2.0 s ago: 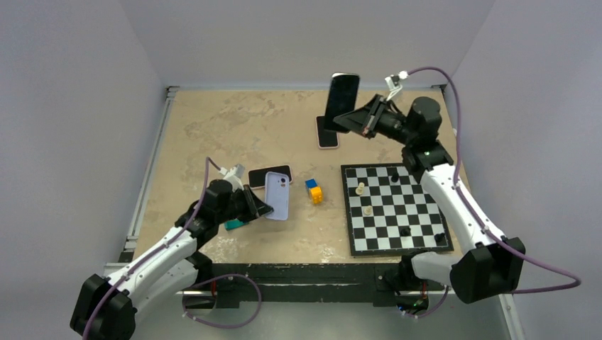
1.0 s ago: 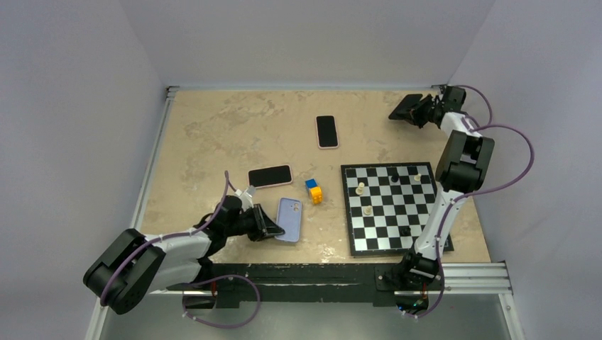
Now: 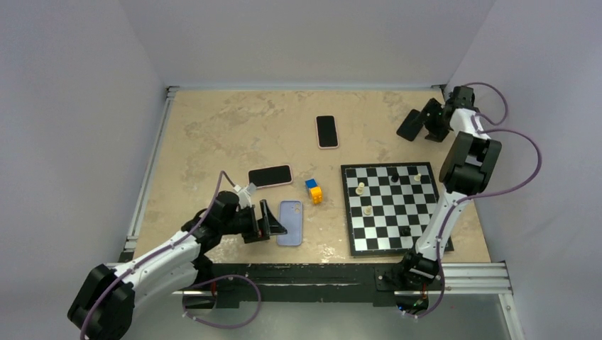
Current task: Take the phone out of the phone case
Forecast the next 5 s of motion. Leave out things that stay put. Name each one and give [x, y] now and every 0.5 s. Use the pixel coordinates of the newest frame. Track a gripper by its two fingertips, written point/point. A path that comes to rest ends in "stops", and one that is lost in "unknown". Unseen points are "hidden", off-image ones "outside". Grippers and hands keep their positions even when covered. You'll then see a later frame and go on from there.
black phone: [326, 131] [326, 131] [326, 131] [326, 131] [326, 131] [324, 128] [316, 133] [302, 153] [291, 166] [281, 160] [274, 147]
pink phone case: [326, 132] [326, 132] [326, 132] [326, 132] [326, 132] [324, 128] [316, 133] [302, 153] [291, 166] [281, 160] [274, 147]
robot's left gripper: [269, 236]/[286, 231] [258, 210]/[278, 211] [260, 205]/[279, 206] [263, 205]/[282, 206] [264, 199]/[283, 201] [258, 186]/[277, 183] [260, 159]/[278, 149] [282, 168]/[295, 163] [290, 164]/[291, 163] [259, 152]/[261, 151] [266, 143]/[267, 142]
robot's right gripper: [412, 125]/[427, 137] [355, 105]/[378, 110] [314, 128]/[336, 128] [317, 133]/[339, 132] [318, 134]/[337, 132] [314, 128]/[332, 125] [307, 148]/[320, 130] [299, 170]/[310, 148] [297, 185]/[307, 161] [307, 177]/[328, 159] [308, 157]/[320, 158]

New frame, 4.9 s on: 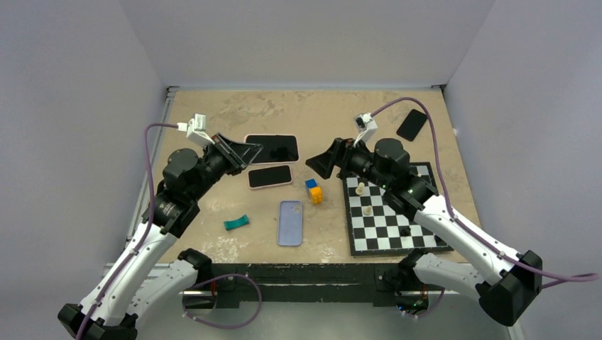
black phone: [272, 148] [284, 143] [285, 138] [287, 173] [277, 193] [267, 185] [263, 160] [276, 150] [278, 147] stops
pink phone case: [272, 148] [284, 143] [285, 138] [287, 173] [277, 193] [267, 185] [263, 160] [276, 150] [278, 147] stops
robot's left gripper: [259, 145]/[260, 145] [273, 142]/[274, 141] [265, 156]/[276, 152] [252, 159]/[271, 170] [281, 182]/[284, 186] [282, 184]/[283, 186] [262, 152]/[264, 151] [278, 137]/[279, 137] [281, 135]/[282, 135] [283, 136]/[283, 134] [281, 130]/[279, 127]
robot's right gripper: [307, 161]/[325, 157] [306, 151]/[309, 153] [302, 141]/[302, 141] [302, 161]/[303, 159] [290, 183]/[290, 181] [283, 177]/[283, 170] [282, 179]/[286, 172] [286, 183]/[285, 179] [286, 188]/[285, 184] [286, 187]/[285, 185] [270, 162]/[270, 160]

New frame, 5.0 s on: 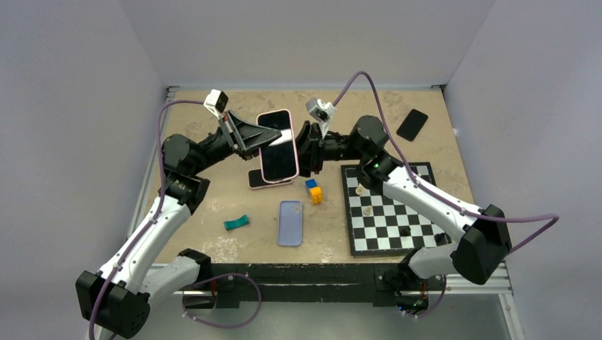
black phone: [277, 146] [272, 145] [270, 144] [270, 144] [261, 144] [262, 140] [262, 137] [260, 133] [258, 128] [264, 137] [265, 142]
pink phone case: [277, 146] [272, 145] [270, 144] [270, 144] [261, 144] [262, 140] [262, 137] [260, 133] [258, 128] [264, 137] [265, 142]
robot's left gripper: [281, 133]/[280, 131] [274, 131]/[274, 130] [273, 131]/[273, 130] [272, 127]/[271, 124] [262, 130]/[261, 129] [262, 126]/[261, 125] [262, 125]/[262, 124] [266, 118]/[264, 116] [259, 115]/[257, 114] [267, 121]/[266, 120] [266, 127]/[266, 127]
robot's right gripper: [274, 168]/[273, 161] [293, 182]/[291, 174] [287, 176]/[287, 175] [281, 169]/[280, 167] [285, 173]/[284, 165] [293, 166]/[290, 161] [286, 162]/[286, 162] [282, 161]/[282, 160] [278, 157]/[277, 156] [290, 163]/[292, 158] [295, 162]/[294, 159]

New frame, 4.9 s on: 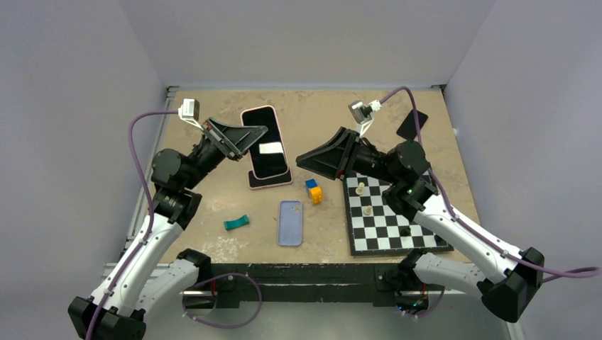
black phone: [265, 142] [265, 143] [266, 141] [266, 139] [265, 137] [264, 135] [264, 135] [264, 133] [286, 128] [297, 126] [298, 124]
pink phone case: [265, 142] [265, 143] [266, 141] [266, 139] [265, 137] [264, 135] [264, 135] [264, 133] [286, 128] [297, 126] [298, 124]
robot's left gripper: [266, 127]/[266, 126] [267, 128]/[267, 127] [268, 127]/[268, 126] [269, 126]/[269, 125] [269, 125]/[269, 124] [267, 121]/[267, 120] [268, 120]/[267, 120] [272, 125]/[272, 124] [275, 157]/[283, 169] [284, 154]/[288, 162] [286, 152]/[290, 157]
robot's right gripper: [298, 161]/[297, 158] [288, 166]/[288, 164] [286, 168]/[287, 166] [287, 168]/[288, 165] [289, 169]/[290, 165] [284, 165]/[286, 162] [270, 160]/[271, 157] [264, 154]/[264, 154] [295, 141]/[295, 141] stops

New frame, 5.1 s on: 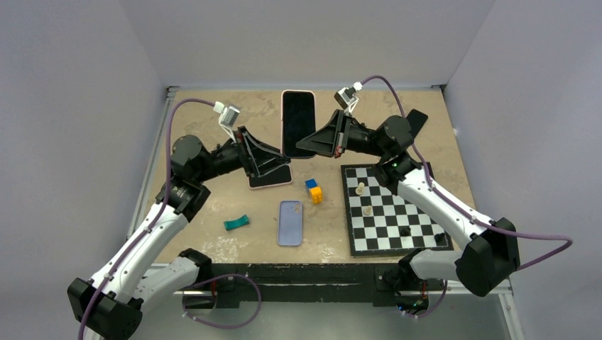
black phone: [298, 124] [293, 132] [279, 162] [315, 143] [333, 134] [332, 134] [337, 131] [348, 124] [376, 106] [385, 110] [390, 114]
pink phone case: [298, 124] [292, 129] [275, 118] [278, 169] [283, 218] [288, 224] stops
robot's left gripper: [286, 153]/[290, 157] [291, 145]/[292, 146] [278, 149]/[280, 148] [276, 173]/[278, 172] [276, 240]/[278, 239] [283, 236]/[285, 235] [286, 237]/[288, 235] [276, 237]/[292, 229] [264, 227]/[284, 223] [260, 220]/[281, 220] [259, 219]/[280, 220]
robot's right gripper: [296, 145]/[296, 145] [292, 149]/[292, 149] [279, 169]/[279, 169] [312, 162]/[312, 162] [326, 152]/[326, 152] [326, 152]/[326, 152] [324, 153]/[324, 153] [325, 147]/[326, 148] [365, 115]/[366, 116] [377, 121]/[378, 122] [386, 121]/[388, 123]

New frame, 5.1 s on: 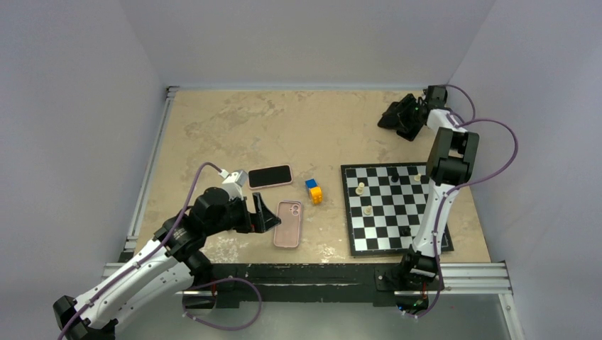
robot's left gripper: [259, 219]/[280, 220] [259, 209]/[281, 210] [260, 162]/[284, 154] [250, 161]/[272, 151] [252, 173]/[274, 164] [252, 188]/[277, 183] [254, 184]/[279, 186] [265, 181]/[289, 183] [265, 180]/[288, 187] [265, 180]/[284, 186] [247, 164]/[270, 165]
robot's right gripper: [384, 116]/[391, 125] [391, 111]/[405, 124] [361, 128]/[378, 136] [360, 146]/[376, 147] [363, 146]/[377, 146] [361, 147]/[374, 148] [361, 148]/[374, 149] [361, 148]/[375, 149] [362, 148]/[375, 149] [359, 149]/[374, 151] [344, 161]/[359, 165]

